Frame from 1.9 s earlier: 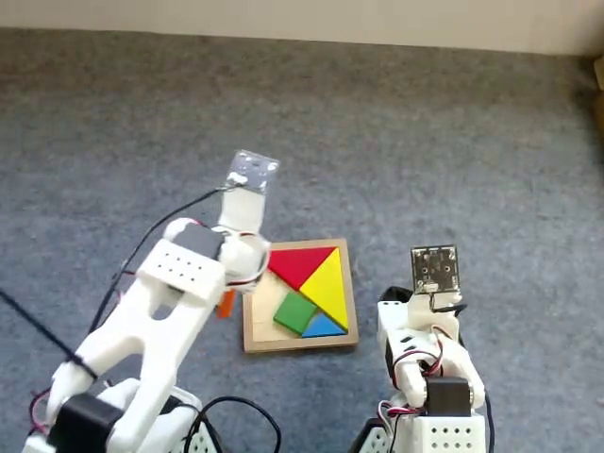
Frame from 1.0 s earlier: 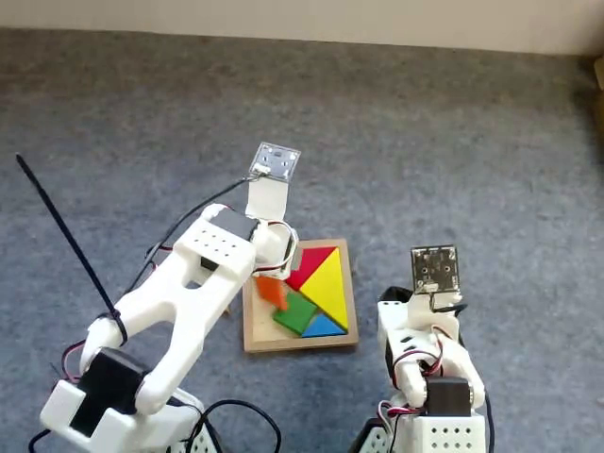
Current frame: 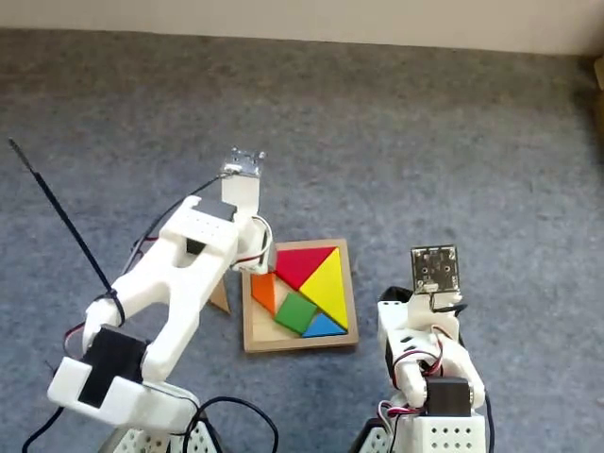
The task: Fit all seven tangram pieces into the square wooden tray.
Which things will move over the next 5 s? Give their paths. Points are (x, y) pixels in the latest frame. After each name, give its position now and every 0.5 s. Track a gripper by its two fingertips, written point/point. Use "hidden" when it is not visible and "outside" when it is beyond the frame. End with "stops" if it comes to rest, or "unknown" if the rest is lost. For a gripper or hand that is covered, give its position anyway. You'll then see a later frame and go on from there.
small tan triangle: (217, 293) (217, 293) (217, 294) (217, 294) hidden hidden hidden (279, 298) (279, 297) (279, 294) (282, 291)
left gripper: (230, 269)/(270, 272) (207, 262)/(247, 269) (193, 274)/(232, 284) (197, 295)/(232, 306) (212, 290)/(239, 302) (226, 285)/(245, 298) (243, 284)/(256, 299) (264, 287)/(271, 308) (265, 289)/(272, 311) (262, 288)/(270, 308) (266, 286)/(275, 305)

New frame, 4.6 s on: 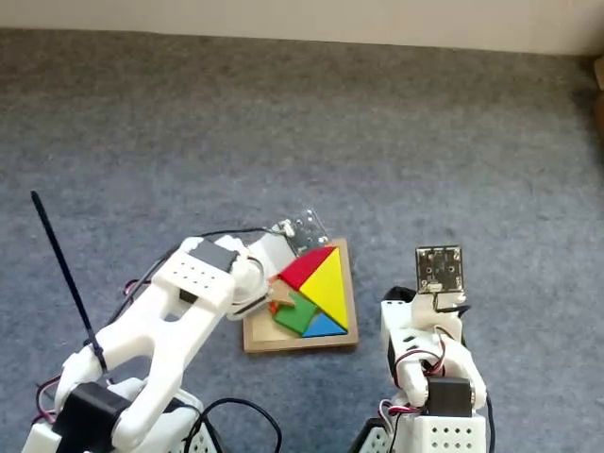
small tan triangle: (279, 293) (283, 290) (287, 287) (292, 287) (293, 287) (294, 288) (295, 292) hidden hidden (291, 297) hidden
left gripper: (261, 288)/(270, 308) (267, 285)/(276, 304) (272, 282)/(283, 300) (277, 284)/(290, 301) (277, 283)/(291, 302) (279, 283)/(292, 301) (286, 287)/(301, 307) (293, 289)/(307, 308) (293, 296)/(306, 314) (283, 291)/(296, 310) (283, 291)/(297, 310)

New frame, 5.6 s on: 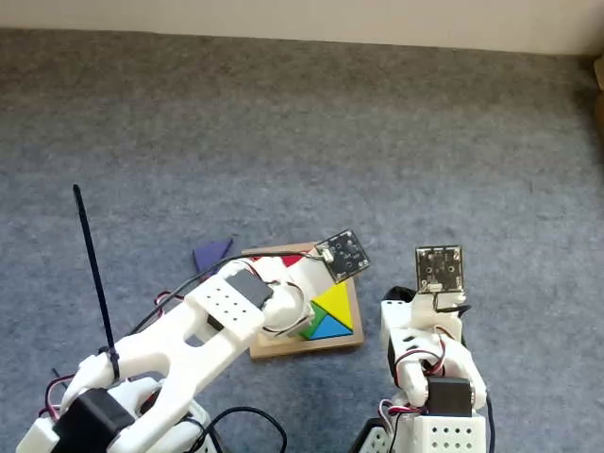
purple triangle: (210, 259) hidden (210, 259) (209, 258) (207, 253) (209, 252) (209, 252) (210, 254) (239, 295) (310, 392) (310, 392)
left gripper: (290, 300)/(303, 319) (258, 275)/(272, 290) (192, 262)/(210, 278) (190, 252)/(214, 269) (189, 250)/(218, 269) (191, 249)/(219, 270) (192, 244)/(222, 265) (195, 244)/(223, 266) (194, 249)/(218, 268) (190, 255)/(205, 265) (177, 264)/(192, 272)

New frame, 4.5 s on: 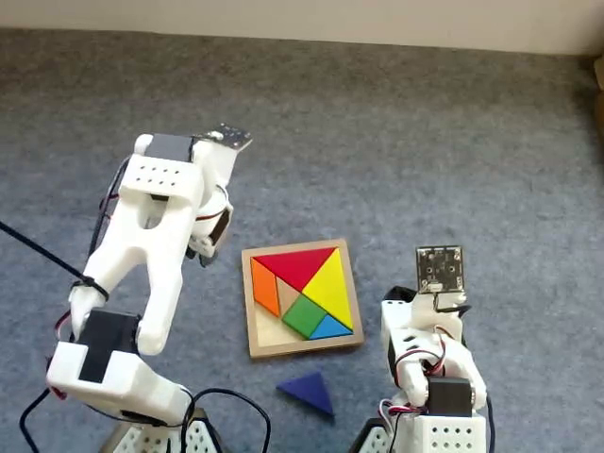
left gripper: (190, 255)/(205, 265) (177, 264)/(192, 272) (165, 274)/(179, 279) (159, 277)/(173, 281) stops
right gripper: (390, 299)/(405, 293) (390, 307)/(404, 301) (390, 316)/(404, 308) (365, 339)/(379, 327) (323, 372)/(337, 354) (298, 397)/(316, 372) (298, 407)/(320, 375) (300, 409)/(320, 377) (305, 405)/(321, 381) (311, 395)/(323, 377) (316, 372)/(327, 356)

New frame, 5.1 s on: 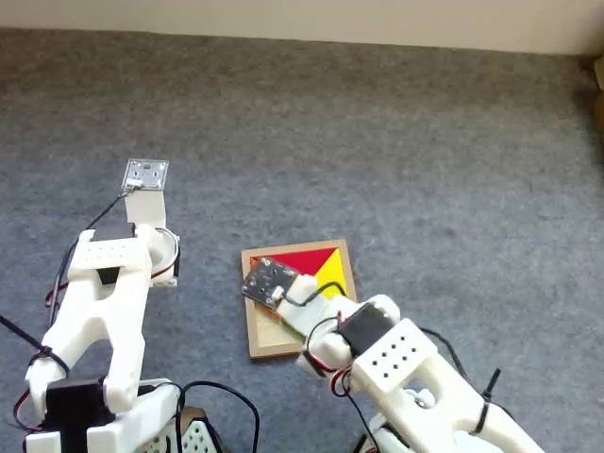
purple triangle: hidden hidden hidden hidden (317, 300) (313, 298) (300, 314) hidden hidden hidden hidden
right gripper: (317, 367)/(328, 352) (299, 349)/(310, 334) (280, 330)/(292, 315) (289, 316)/(301, 301) (303, 309)/(316, 294) (300, 306)/(314, 291) (289, 321)/(303, 306) (283, 333)/(296, 317) (278, 343)/(292, 327) (280, 345)/(293, 330) (284, 345)/(296, 330)

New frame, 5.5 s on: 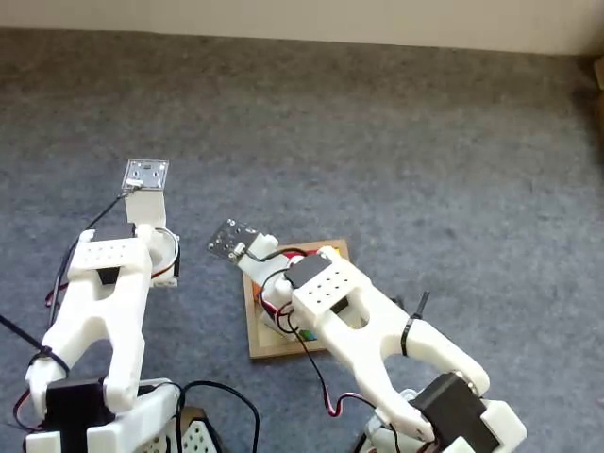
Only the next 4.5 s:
purple triangle: hidden hidden hidden (277, 326) (277, 326) (277, 324) (270, 317) (265, 317) (274, 336) (284, 348)
right gripper: (290, 333)/(302, 318) (290, 348)/(302, 327) (291, 362)/(302, 335) (280, 335)/(297, 318) (282, 328)/(300, 313) (283, 326)/(301, 311) (278, 318)/(298, 307) (253, 309)/(279, 298) (255, 334)/(280, 315) (258, 337)/(280, 318)

